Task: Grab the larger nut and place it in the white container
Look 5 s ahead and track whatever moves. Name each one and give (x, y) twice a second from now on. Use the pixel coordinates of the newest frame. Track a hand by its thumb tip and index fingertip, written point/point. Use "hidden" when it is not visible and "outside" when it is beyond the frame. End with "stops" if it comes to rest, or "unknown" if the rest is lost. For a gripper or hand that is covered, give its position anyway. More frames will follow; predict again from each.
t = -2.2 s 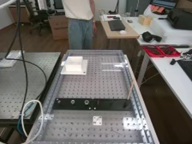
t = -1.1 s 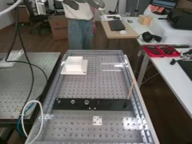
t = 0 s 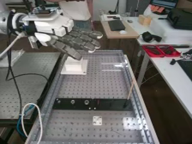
five-fingered robot hand: (80, 40)/(94, 35) (74, 69)/(87, 68) (68, 93)/(79, 95) (65, 100)/(73, 102) (65, 100)/(72, 103) (68, 101)/(73, 102) (69, 102)/(74, 102) (70, 102)/(75, 102) stops
human hand (black glove) on the left: outside outside (78, 18)/(81, 20) (78, 22)/(81, 24) (78, 22)/(82, 24) (79, 23)/(82, 25) (79, 23)/(82, 25) stops

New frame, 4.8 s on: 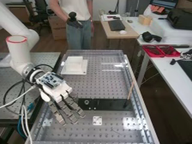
five-fingered robot hand: (71, 102)/(75, 102) (71, 102)/(75, 102) (71, 102)/(75, 102) (71, 102)/(75, 102) (71, 102)/(75, 102) (71, 102)/(75, 102) (71, 102)/(75, 102) (71, 102)/(75, 102) (71, 100)/(76, 100) (73, 95)/(77, 95) (78, 81)/(83, 80)
human hand (black glove) on the left: (80, 24)/(83, 26) (80, 24)/(83, 26) (80, 24)/(83, 27) (80, 24)/(83, 26) (80, 24)/(83, 26) (80, 24)/(83, 26) (80, 24)/(83, 27) (80, 24)/(83, 27) (80, 23)/(83, 25) (81, 20)/(85, 22) (81, 15)/(85, 17)

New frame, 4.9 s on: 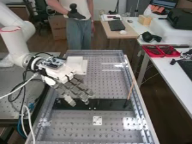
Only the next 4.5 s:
five-fingered robot hand: (77, 84)/(82, 83) (81, 70)/(86, 69) (85, 57)/(90, 55) (78, 59)/(83, 57) (78, 56)/(85, 53) (77, 57)/(87, 55) (77, 58)/(89, 56) (79, 58)/(93, 56) (82, 57)/(97, 55) (84, 56)/(98, 54)
human hand (black glove) on the left: (82, 16)/(85, 17) (81, 14)/(85, 15) (80, 11)/(84, 12) (79, 14)/(82, 15) (80, 5)/(84, 6) (80, 4)/(85, 5) (81, 4)/(86, 6) (82, 3)/(87, 4) (83, 2)/(88, 4) (83, 2)/(88, 3)
human hand (bare) on the right: (95, 30)/(93, 34) (91, 29)/(90, 33) (88, 28)/(87, 32) (84, 27)/(83, 30) (91, 26)/(90, 29) (103, 26)/(106, 27) (109, 25)/(114, 25) (107, 22)/(111, 23) (96, 27)/(95, 30) outside

